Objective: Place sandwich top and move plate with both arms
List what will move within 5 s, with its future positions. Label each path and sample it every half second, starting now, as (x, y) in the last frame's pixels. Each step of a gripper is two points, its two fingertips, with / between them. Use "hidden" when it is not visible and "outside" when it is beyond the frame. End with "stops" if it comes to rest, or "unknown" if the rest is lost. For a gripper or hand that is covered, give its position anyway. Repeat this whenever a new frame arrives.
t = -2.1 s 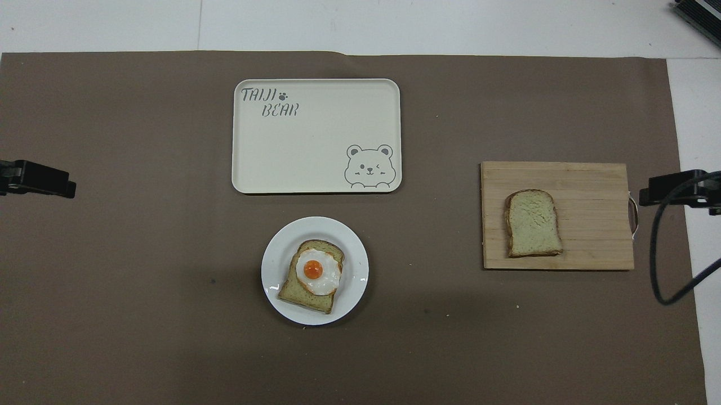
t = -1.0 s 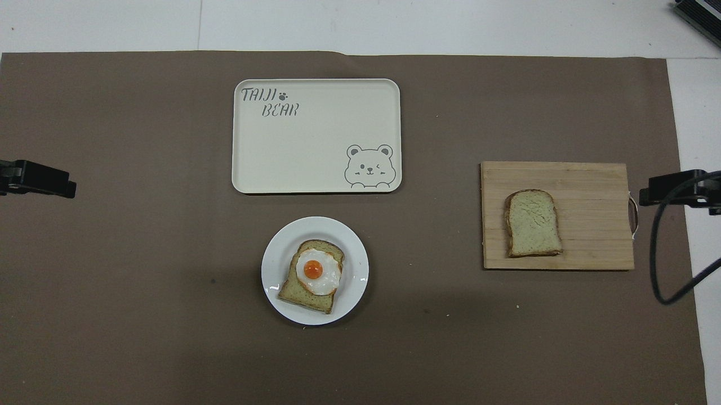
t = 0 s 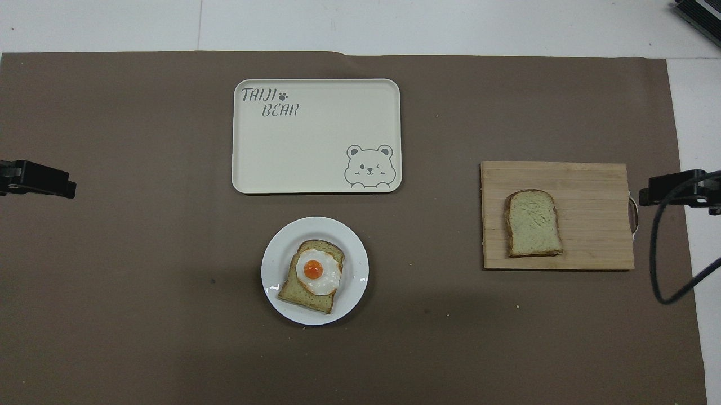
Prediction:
robot's right gripper: (712, 206)/(645, 197) (704, 202)/(639, 195) (681, 201)/(620, 195) (682, 198)/(620, 193) (669, 199)/(611, 194) (612, 183)/(564, 176) (591, 175)/(547, 169) (591, 176)/(547, 169) (580, 183)/(539, 181) (571, 210)/(534, 210) (566, 220)/(537, 220)

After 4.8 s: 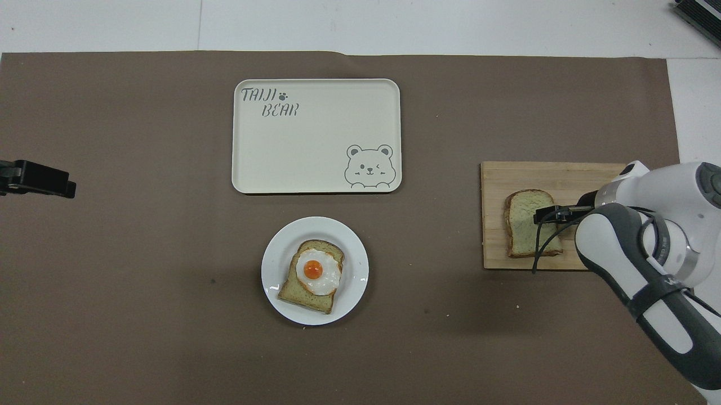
plain bread slice: (533, 223) (532, 223) (532, 220) (531, 212) (515, 206) (421, 220) (370, 234) (353, 242) (327, 254) (316, 262) (316, 267)
robot's right gripper: (573, 219)/(537, 219) (555, 220)/(541, 220) (552, 219)/(550, 219) (554, 208)/(551, 208) (512, 203)/(509, 203) (425, 216)/(423, 216) (389, 230)/(386, 231) (376, 235)/(373, 235) (347, 252)/(344, 252) (336, 262)/(333, 263) (346, 264)/(330, 264)

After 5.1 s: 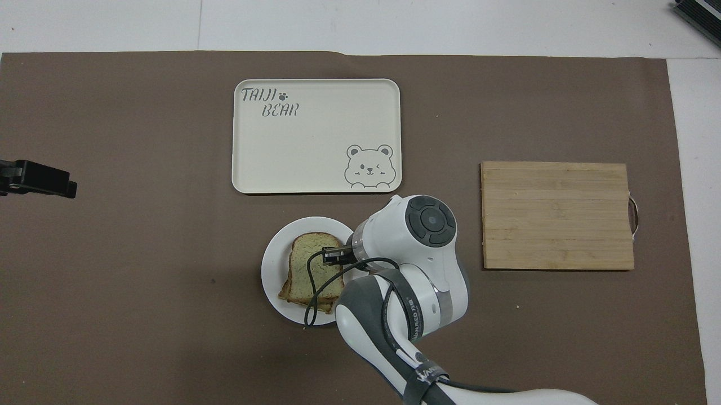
plain bread slice: (317, 268) (317, 268) (317, 268) (317, 268) (317, 268) (317, 268) (317, 268) (320, 270) (317, 267) (307, 254) (300, 243)
round white plate: (314, 271) (314, 271) (314, 271) (314, 271) (314, 271) (314, 271) (314, 271) (318, 272) (315, 270) (301, 259) (296, 247)
egg-topped bread slice: (312, 277) (312, 277) (312, 277) (312, 277) (312, 277) (312, 277) (312, 277) (315, 279) (311, 276) (297, 264) (293, 253)
robot's left gripper: (67, 189)/(4, 188) (89, 203)/(34, 202) (134, 225)/(90, 227) (183, 245)/(148, 244) (239, 254)/(210, 253) (264, 259)/(248, 258) (271, 268)/(256, 267) (278, 271)/(272, 271) (274, 270)/(270, 270) (256, 257)/(255, 257) (247, 247)/(246, 248)
robot's right gripper: (354, 260)/(332, 261) (437, 203)/(396, 207) (514, 180)/(466, 181) (608, 179)/(552, 172) (666, 195)/(605, 184) (691, 213)/(625, 206) (709, 213)/(639, 210) outside/(660, 212) outside/(657, 213) outside/(652, 216) (720, 216)/(648, 215)

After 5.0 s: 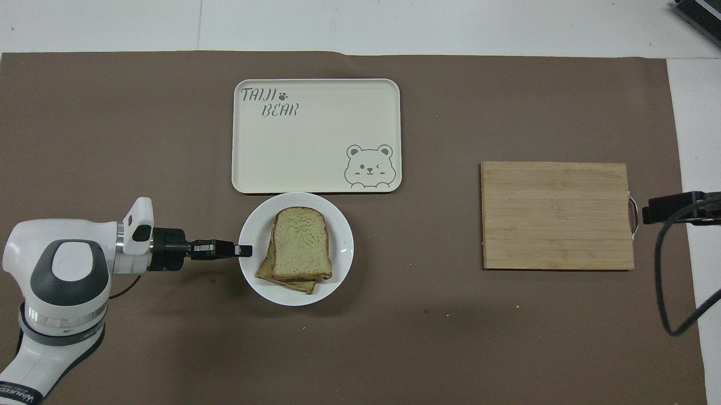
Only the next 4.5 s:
plain bread slice: (301, 244) (295, 218) (304, 165) (330, 135) (329, 141) stops
round white plate: (296, 249) (292, 222) (300, 170) (327, 139) (325, 145) stops
egg-topped bread slice: (293, 254) (289, 228) (297, 175) (322, 145) (321, 151) stops
robot's left gripper: (247, 248)/(247, 248) (241, 222)/(240, 222) (254, 166)/(254, 166) (283, 137)/(282, 137) (282, 144)/(281, 144) (276, 144)/(269, 146) (225, 131)/(206, 137) (177, 132)/(144, 135) (132, 133)/(83, 138) (80, 166)/(18, 170)

